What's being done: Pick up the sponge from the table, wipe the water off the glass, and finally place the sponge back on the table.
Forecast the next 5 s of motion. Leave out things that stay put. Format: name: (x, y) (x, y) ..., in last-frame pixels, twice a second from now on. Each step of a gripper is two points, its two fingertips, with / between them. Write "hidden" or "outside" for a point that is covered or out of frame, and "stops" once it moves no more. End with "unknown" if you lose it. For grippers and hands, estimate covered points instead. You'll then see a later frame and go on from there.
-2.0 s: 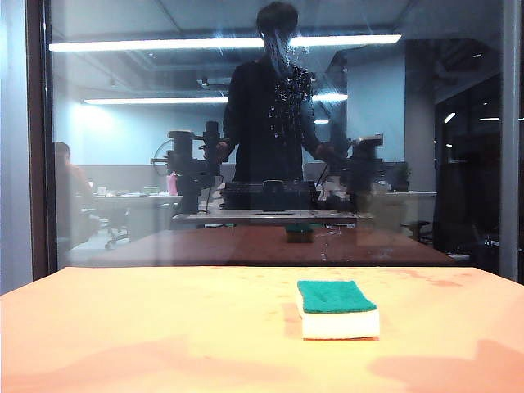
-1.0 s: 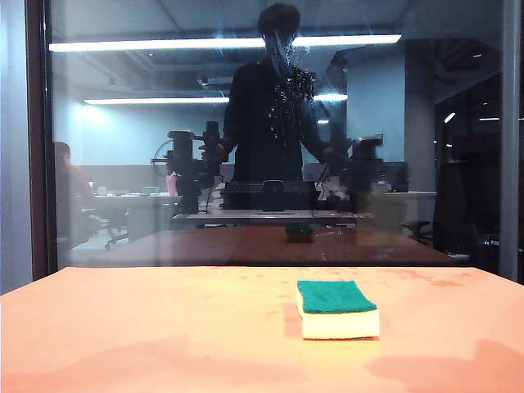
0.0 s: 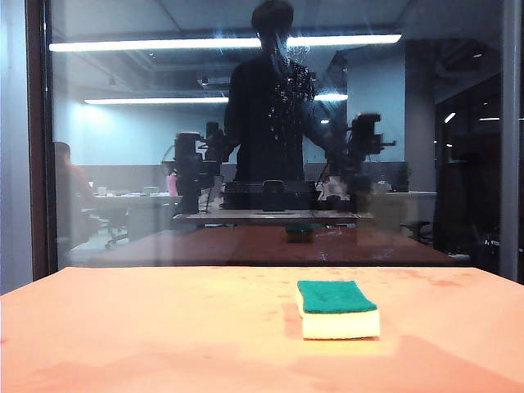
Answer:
green and yellow sponge: (337, 309) (337, 309) (337, 309) (337, 309) (337, 309) (337, 309) (336, 309) (329, 301) (318, 243) (310, 183) (313, 118)
robot's left gripper: outside (17, 170)/(17, 170) (18, 186)/(18, 186) (17, 194)/(18, 194) (19, 194)/(20, 193) (19, 194)/(20, 193) (19, 194)/(20, 193) (19, 194)/(19, 193) (13, 182)/(14, 182) (6, 125)/(6, 124) (6, 125)/(6, 124)
robot's right gripper: outside outside (433, 112)/(469, 143) (378, 204)/(433, 248) (340, 237)/(392, 276) (311, 282)/(366, 316) (336, 312)/(340, 314) (328, 299)/(330, 300) (319, 243)/(320, 244) (307, 177)/(309, 178) (323, 111)/(325, 111)

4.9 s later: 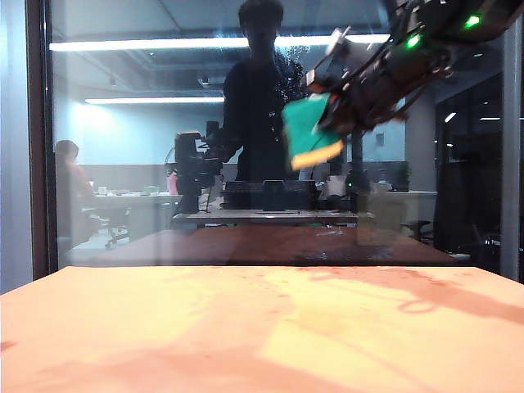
green and yellow sponge: (312, 132) (315, 77) (310, 41) (310, 89) (313, 92) (314, 60) (313, 47) (309, 119) (308, 121) (310, 36) (295, 54)
robot's left gripper: (6, 125)/(6, 124) (6, 130)/(7, 130) (6, 134)/(7, 134) (6, 135)/(7, 134) (6, 135)/(7, 134) (6, 135)/(7, 135) (3, 136)/(4, 136) stops
robot's right gripper: (315, 126)/(316, 126) (319, 58)/(320, 59) (308, 38)/(310, 38) (310, 83)/(311, 83) (315, 91)/(317, 91) (314, 33)/(315, 33) (309, 48)/(311, 49) (312, 140)/(313, 141) (309, 120)/(310, 120) (311, 29)/(312, 29) (299, 27)/(300, 28)

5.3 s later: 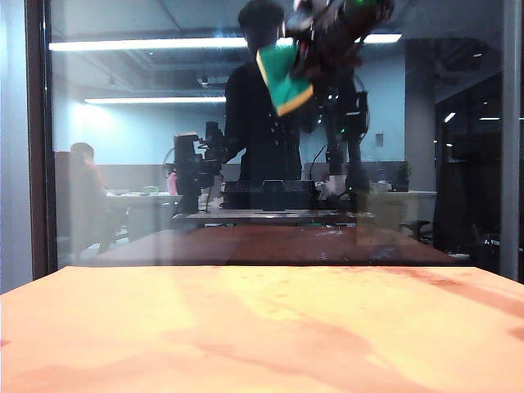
green and yellow sponge: (284, 79) (279, 111) (283, 111) (297, 57) (308, 11) (303, 64) (300, 98) (300, 95) (303, 35) (303, 38) (298, 93)
robot's right gripper: (286, 81)/(287, 82) (281, 122)/(282, 122) (285, 116)/(286, 116) (301, 22)/(303, 23) outside (303, 64)/(304, 64) (301, 108)/(302, 109) (299, 107)/(300, 107) (305, 16)/(306, 16) (303, 28)/(305, 29) (299, 102)/(300, 102)

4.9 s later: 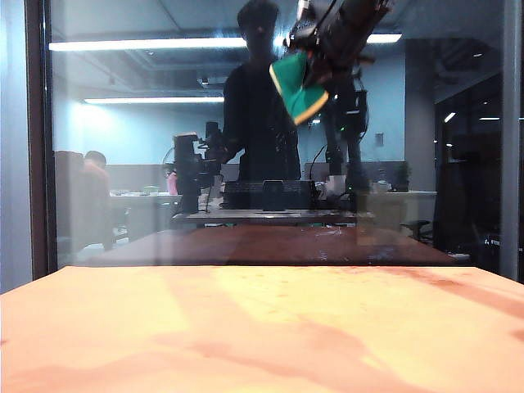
green and yellow sponge: (298, 88) (299, 78) (302, 15) (337, 5) (357, 0) hidden (499, 0) (472, 72) (425, 148) (370, 220) (358, 253)
robot's right gripper: (299, 89)/(300, 90) (299, 75)/(301, 75) (303, 3)/(304, 3) outside outside outside outside (491, 66)/(493, 67) (421, 144)/(423, 145) (370, 218)/(372, 219) (357, 258)/(359, 259)

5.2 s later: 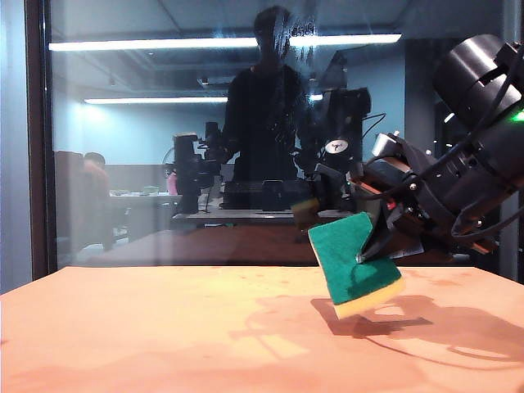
green and yellow sponge: (355, 264) (335, 302) stops
robot's right gripper: (358, 260)/(360, 261) (339, 259)/(372, 278) (358, 222)/(359, 223) (460, 140)/(461, 140) outside outside outside outside outside outside outside

